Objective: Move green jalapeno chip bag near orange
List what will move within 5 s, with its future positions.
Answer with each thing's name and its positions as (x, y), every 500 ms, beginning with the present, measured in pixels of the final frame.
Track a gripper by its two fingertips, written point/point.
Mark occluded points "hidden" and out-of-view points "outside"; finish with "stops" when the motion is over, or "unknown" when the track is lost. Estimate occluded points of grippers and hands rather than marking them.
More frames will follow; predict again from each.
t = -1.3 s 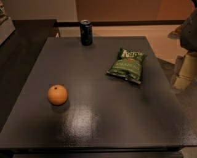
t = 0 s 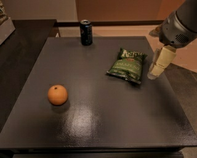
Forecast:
green jalapeno chip bag: (128, 66) (128, 66) (128, 66) (128, 66) (128, 66) (127, 65) (126, 65) (124, 64) (120, 65) (113, 68) (105, 75)
robot gripper: (151, 77)/(150, 34) (146, 74)/(146, 35) (142, 74)/(142, 39) (139, 76)/(139, 43) (137, 78)/(137, 46) (136, 78)/(135, 49) (133, 75)/(133, 54) (131, 72)/(131, 58) (127, 70)/(128, 59) (121, 72)/(120, 60) (114, 76)/(111, 64)

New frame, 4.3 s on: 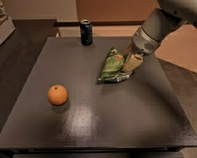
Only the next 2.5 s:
green jalapeno chip bag: (115, 66) (108, 73) (101, 78) (95, 83) (91, 85) (89, 88)
robot gripper: (123, 71)/(123, 59) (116, 75)/(114, 62) (110, 79)/(106, 66) (105, 82)/(99, 69) (101, 85)/(94, 71) (101, 87)/(92, 70)

